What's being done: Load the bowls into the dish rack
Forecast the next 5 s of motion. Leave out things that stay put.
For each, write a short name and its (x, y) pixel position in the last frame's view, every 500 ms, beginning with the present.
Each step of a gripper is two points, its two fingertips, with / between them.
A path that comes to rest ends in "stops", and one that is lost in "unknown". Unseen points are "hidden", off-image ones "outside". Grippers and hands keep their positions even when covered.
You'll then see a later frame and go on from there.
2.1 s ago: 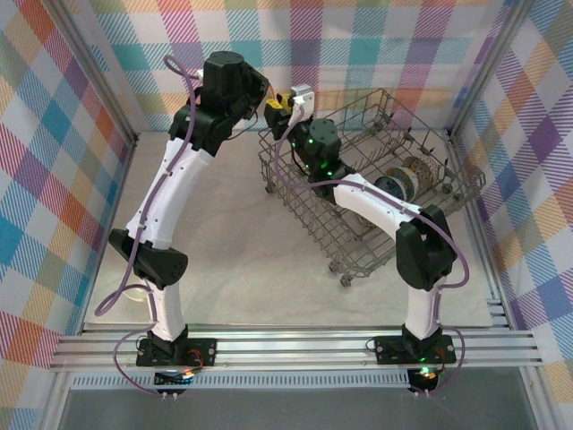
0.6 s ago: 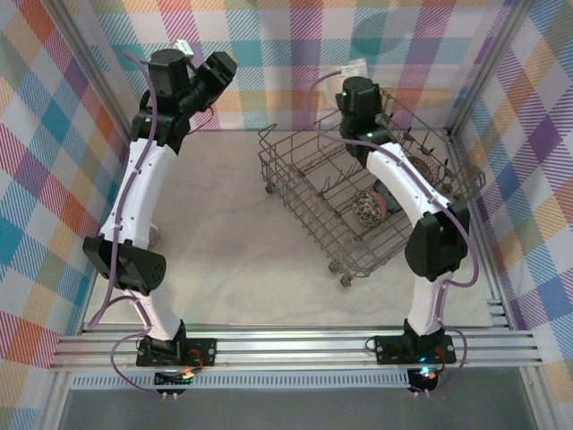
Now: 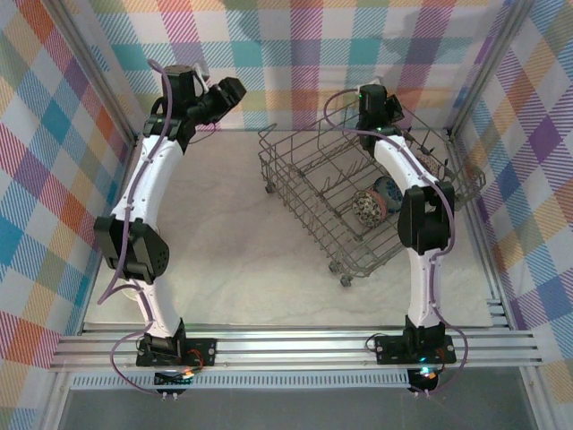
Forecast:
orange and white bowl: hidden hidden (395, 121) (392, 126) (388, 131) (387, 132) (384, 134) (382, 136) hidden hidden hidden
robot's left gripper: (230, 101)/(243, 89) (237, 116)/(250, 104) (238, 118)/(251, 107) (239, 120)/(251, 109) (239, 121)/(252, 109) (240, 121)/(252, 109) (240, 122)/(252, 110) (236, 127)/(249, 114) (217, 142)/(233, 129) (193, 182)/(214, 172) (143, 253)/(164, 237)
robot's right gripper: (396, 104)/(397, 103) (406, 107)/(407, 107) (404, 110)/(405, 110) (401, 113)/(402, 112) (396, 115)/(396, 115) (393, 115)/(394, 114) (382, 121)/(388, 115) (375, 124)/(394, 107) (366, 134)/(391, 116) (358, 125)/(389, 110) (338, 136)/(367, 125)

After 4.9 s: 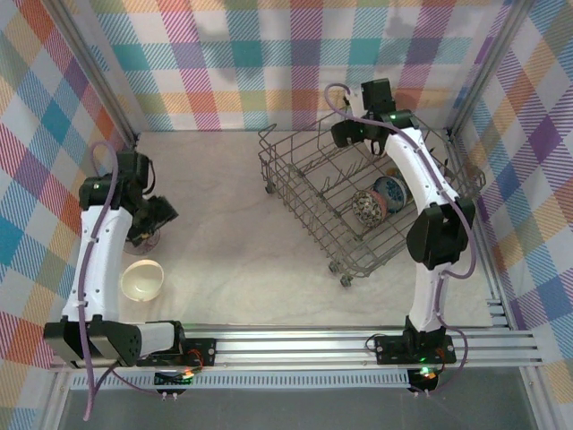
cream bowl: (141, 280) (141, 280) (141, 280) (146, 282) (152, 289) (168, 233) (217, 144) (242, 113) (257, 106) stops
robot's left gripper: (146, 235)/(168, 219) (150, 275)/(170, 262) (158, 279)/(174, 271) (164, 283)/(171, 279) (170, 279)/(172, 279) (187, 218)/(188, 217) (225, 118)/(225, 117) (254, 88)/(255, 87) (268, 89)/(268, 88) (268, 84)/(268, 83) (270, 84)/(271, 83)
robot's right gripper: (341, 134)/(371, 122) (331, 139)/(360, 129) (333, 135)/(363, 125) (333, 136)/(362, 126) (333, 137)/(362, 127) (331, 131)/(358, 122) (298, 121)/(311, 113) (262, 131)/(272, 125) (264, 115)/(272, 112) (272, 104)/(273, 104) (271, 107)/(271, 107)

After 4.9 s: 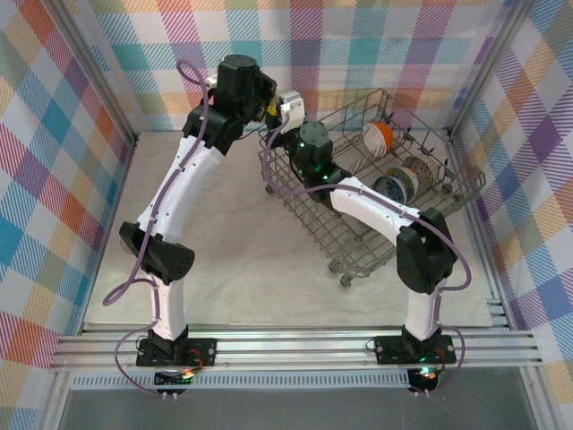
cream bowl: (260, 103) (263, 106) (265, 106) (267, 107) (269, 108) (271, 108) (283, 111) (295, 113) hidden hidden hidden
robot's left gripper: (269, 84)/(270, 83) (273, 89)/(273, 88) (273, 88)/(274, 87) (275, 88)/(275, 87) (274, 86)/(275, 85) (276, 86)/(277, 85) (277, 89)/(280, 84) (275, 91)/(291, 69) (242, 83)/(258, 64) (222, 89)/(238, 74) (228, 91)/(242, 77)
robot's right gripper: (271, 106)/(271, 106) (271, 112)/(275, 110) (271, 123)/(287, 115) (277, 109)/(293, 103) (282, 97)/(287, 95) (282, 96)/(291, 94) (287, 94)/(289, 94) (315, 102)/(316, 101) (367, 107)/(369, 107) (382, 104)/(383, 104) (383, 119)/(384, 118)

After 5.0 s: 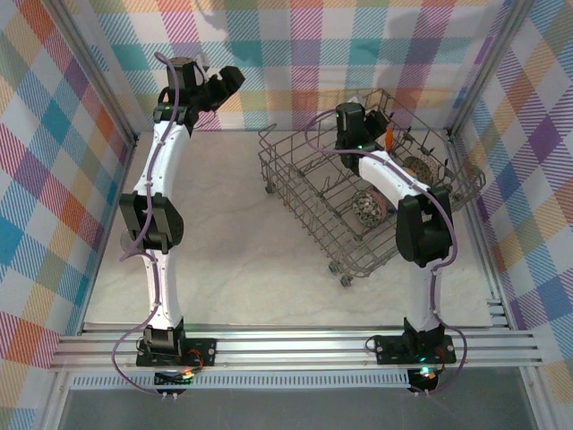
cream bowl: hidden (371, 140) (369, 142) (362, 146) (360, 146) (360, 147) (359, 148) (355, 151) (353, 153) hidden hidden
robot's left gripper: (228, 91)/(242, 77) (229, 94)/(243, 80) (230, 93)/(243, 79) (229, 92)/(243, 78) (230, 92)/(243, 78) (230, 93)/(244, 79) (230, 94)/(244, 81) (231, 95)/(244, 81) (231, 97)/(245, 84) (227, 116)/(242, 101) (150, 182)/(168, 160)
robot's right gripper: (383, 118)/(384, 118) (384, 122)/(385, 121) (382, 124)/(383, 123) (372, 129)/(373, 128) (372, 126)/(373, 125) (369, 130)/(373, 125) (365, 135)/(374, 125) (355, 142)/(370, 128) (347, 149)/(369, 131) (332, 132)/(360, 115) (319, 116)/(351, 100)

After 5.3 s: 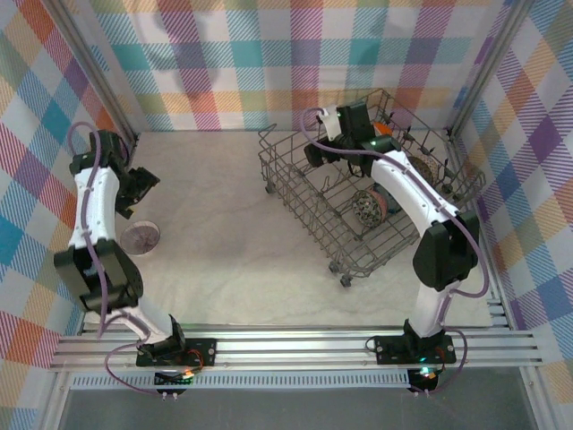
mauve patterned bowl: (141, 237) (141, 237) (141, 237) (138, 239) (155, 216) (194, 145) (242, 120) (251, 113) (260, 107) (266, 103) (269, 101)
robot's left gripper: (134, 210)/(152, 189) (144, 230)/(162, 215) (151, 236)/(160, 229) (156, 231)/(158, 230) (172, 202)/(173, 200) (204, 122)/(205, 120) (258, 99)/(259, 98) (267, 88)/(268, 86) (269, 90)/(269, 88) (273, 88)/(274, 86) (275, 83)/(276, 79)
robot's right gripper: (312, 150)/(340, 135) (330, 142)/(362, 127) (333, 148)/(366, 135) (335, 148)/(368, 137) (334, 141)/(367, 131) (324, 131)/(354, 122) (281, 137)/(300, 126) (278, 121)/(293, 115) (275, 114)/(287, 110) (283, 104)/(288, 104) (287, 95)/(290, 94)

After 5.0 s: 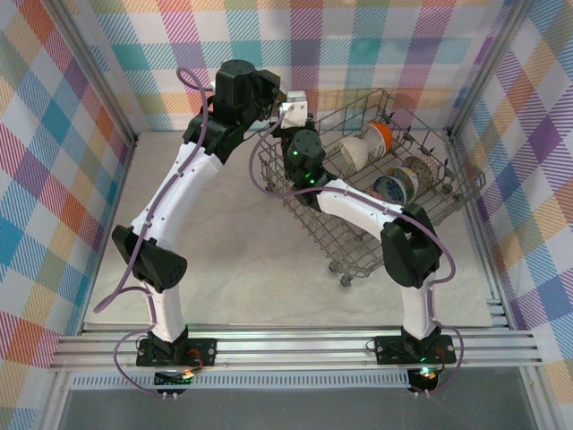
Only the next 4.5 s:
mauve patterned bowl: (269, 101) (271, 98) (273, 94) (291, 102) (346, 99) (346, 119) (338, 134) (330, 154) (338, 153) (338, 156)
robot's left gripper: (275, 82)/(276, 79) (274, 87)/(283, 69) (256, 85)/(271, 58) (223, 79)/(240, 57) (209, 90)/(227, 73) (211, 105)/(227, 89) (213, 102)/(228, 87) (213, 101)/(228, 86) (214, 101)/(229, 87) (216, 105)/(230, 90)
robot's right gripper: (287, 95)/(290, 95) (293, 84)/(295, 84) (289, 92)/(291, 91) (315, 98)/(317, 98) (363, 103)/(364, 103) (359, 130)/(360, 129) (354, 138)/(356, 137) (347, 142)/(349, 141) (354, 140)/(355, 139) (355, 144)/(356, 143)

